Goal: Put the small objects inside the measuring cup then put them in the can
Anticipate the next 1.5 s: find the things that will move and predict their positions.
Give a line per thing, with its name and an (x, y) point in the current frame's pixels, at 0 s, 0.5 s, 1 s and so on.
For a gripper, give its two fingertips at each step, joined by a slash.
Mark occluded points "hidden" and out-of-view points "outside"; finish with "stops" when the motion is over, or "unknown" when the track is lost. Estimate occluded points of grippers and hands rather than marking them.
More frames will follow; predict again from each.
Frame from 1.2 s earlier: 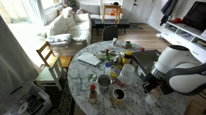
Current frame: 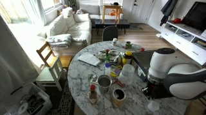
gripper: (151, 98)/(149, 98) (152, 100)/(149, 100) (154, 95)/(144, 95) (159, 86)/(145, 87)

